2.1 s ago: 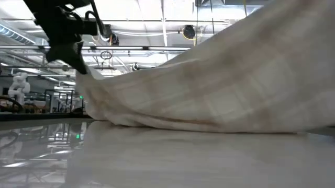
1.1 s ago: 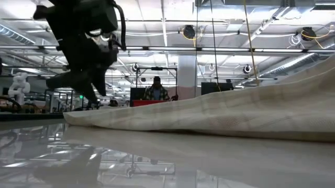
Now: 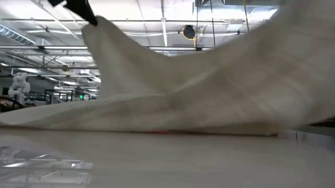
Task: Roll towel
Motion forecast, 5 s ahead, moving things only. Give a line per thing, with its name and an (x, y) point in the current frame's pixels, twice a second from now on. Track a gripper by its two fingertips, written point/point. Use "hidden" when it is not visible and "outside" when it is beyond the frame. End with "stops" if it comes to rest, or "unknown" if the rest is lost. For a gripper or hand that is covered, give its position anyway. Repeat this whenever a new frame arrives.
cream plaid towel: (204, 89) (199, 89) (209, 112) (207, 115) (205, 118) (204, 119) (204, 119) (198, 119) (187, 119) (182, 121) (181, 123)
robot's left gripper: (95, 22)/(95, 22) (83, 21)/(83, 21) (59, 37)/(53, 35) (38, 68)/(18, 67) (48, 101)/(33, 107) (37, 109)/(19, 113) (47, 113)/(33, 118) (40, 107)/(39, 107) (33, 53)/(32, 53) outside outside

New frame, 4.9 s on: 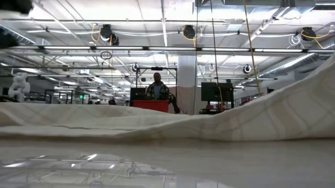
cream plaid towel: (181, 123) (181, 123) (181, 122) (177, 118) (174, 114) (167, 100) (167, 107) (167, 130) stops

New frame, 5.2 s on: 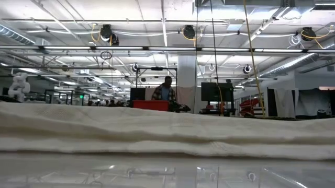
robot's left gripper: outside outside outside outside outside outside outside (49, 101)/(36, 106) (23, 125)/(23, 126) (38, 95)/(37, 95) (29, 113)/(28, 114)
robot's right gripper: outside outside outside outside outside outside (322, 93)/(321, 93) (320, 122)/(320, 122) (330, 138)/(330, 138) (311, 91)/(311, 91) (319, 122)/(319, 122)

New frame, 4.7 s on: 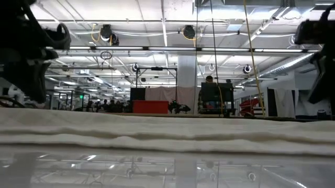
cream plaid towel: (167, 132) (167, 130) (167, 128) (167, 128) (168, 129) (170, 130) (172, 131) (173, 131) (173, 131) (177, 134) (181, 137)
robot's left gripper: (40, 97)/(39, 98) (30, 120)/(30, 120) (64, 108)/(64, 108) (26, 102)/(25, 103) (35, 120)/(35, 120) (79, 110)/(79, 110) (89, 94)/(89, 94) (27, 82)/(27, 82) (40, 93)/(40, 93) (51, 114)/(51, 115) (92, 110)/(92, 110)
robot's right gripper: (312, 101)/(312, 101) (323, 130)/(323, 130) (330, 129)/(330, 129) (334, 106)/(334, 106) outside outside outside (169, 58)/(169, 58) (163, 90)/(163, 90) (182, 140)/(182, 140) (164, 133)/(164, 133)

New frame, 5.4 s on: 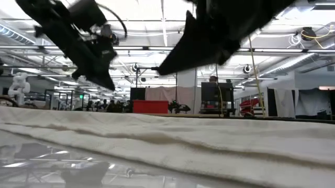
cream plaid towel: (183, 139) (183, 139) (183, 139) (186, 139) (193, 140) (196, 140) (196, 140) (196, 140) (196, 140) (203, 138) (209, 136)
robot's left gripper: (112, 87)/(112, 87) (87, 40)/(87, 39) (47, 76)/(47, 76) (1, 124)/(1, 124) (39, 124)/(39, 124) (63, 112)/(63, 113) (66, 74)/(68, 74) (83, 60)/(87, 60) (99, 92)/(102, 93) (105, 116)/(107, 118) (121, 109)/(122, 112)
robot's right gripper: (158, 76)/(158, 76) (124, 62)/(124, 62) (106, 88)/(106, 88) (107, 118)/(107, 118) (130, 123)/(130, 123) (145, 95)/(145, 95) (184, 52)/(184, 53) (200, 55)/(199, 56) (239, 97)/(237, 97) outside/(316, 82) outside

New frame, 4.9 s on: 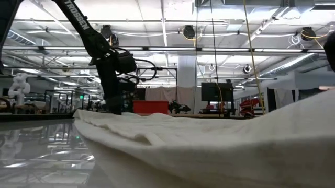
cream plaid towel: (209, 136) (209, 136) (209, 137) (216, 133) (225, 121) (221, 109) (209, 99) (209, 99) (217, 110) (202, 97) (215, 115)
robot's left gripper: (116, 113)/(117, 116) (133, 95)/(135, 95) (147, 66)/(141, 60) outside outside outside outside outside outside outside outside
robot's right gripper: outside outside outside outside (285, 58)/(284, 59) (274, 59)/(273, 60) (255, 60)/(255, 60) (250, 61)/(250, 62) (249, 62)/(248, 62) (226, 50)/(226, 50) (251, 53)/(250, 54)

